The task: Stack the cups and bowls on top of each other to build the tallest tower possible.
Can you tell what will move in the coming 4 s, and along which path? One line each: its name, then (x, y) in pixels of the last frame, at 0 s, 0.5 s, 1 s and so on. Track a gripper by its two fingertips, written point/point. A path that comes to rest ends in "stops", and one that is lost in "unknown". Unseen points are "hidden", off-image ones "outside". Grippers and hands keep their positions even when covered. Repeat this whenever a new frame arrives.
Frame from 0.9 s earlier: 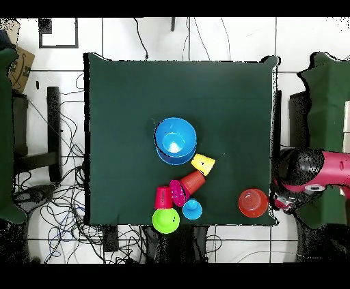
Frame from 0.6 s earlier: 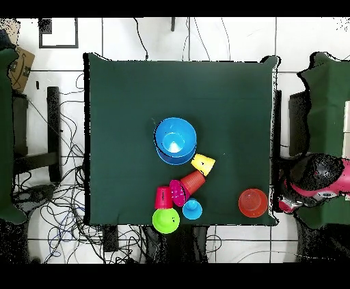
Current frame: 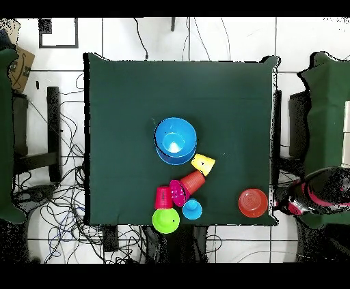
gripper: (281, 206)/(288, 198) (279, 188)/(286, 180) (268, 177)/(275, 169) (261, 174)/(268, 166) (260, 174)/(267, 166) (256, 169)/(263, 161) (245, 170)/(251, 162) (241, 172)/(248, 165) (241, 176)/(247, 168)

